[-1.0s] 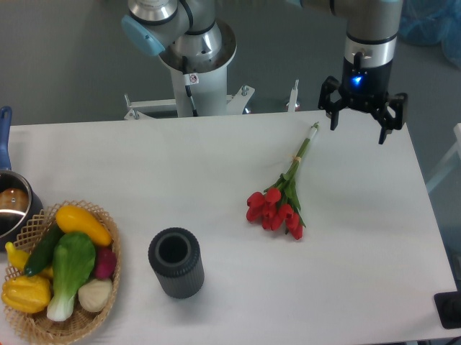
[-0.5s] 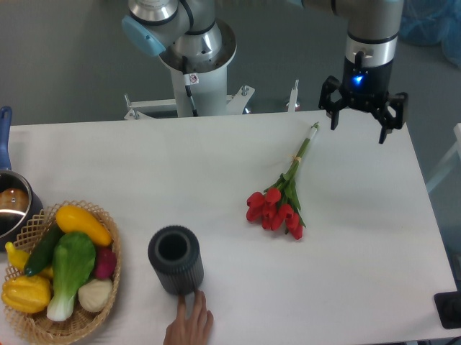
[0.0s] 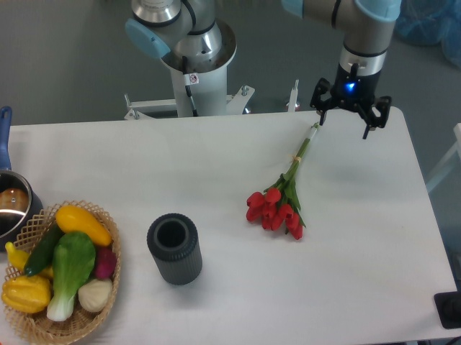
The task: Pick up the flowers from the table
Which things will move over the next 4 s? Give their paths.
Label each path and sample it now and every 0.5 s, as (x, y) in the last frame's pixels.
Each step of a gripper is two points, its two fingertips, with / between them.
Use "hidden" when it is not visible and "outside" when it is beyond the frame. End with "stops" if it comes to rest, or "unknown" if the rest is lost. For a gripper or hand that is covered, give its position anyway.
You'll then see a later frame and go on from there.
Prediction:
bunch of red tulips: (283, 193) (283, 193) (283, 193) (283, 193) (283, 193) (283, 193) (284, 193) (285, 193) (297, 187)
gripper: (362, 135)/(323, 123) (338, 143)/(307, 124) (323, 166)/(293, 147) (314, 174)/(285, 154) (305, 181)/(278, 160) (302, 179)/(285, 166) (298, 177)/(287, 168) (298, 176)/(290, 171) (306, 170)/(298, 164)

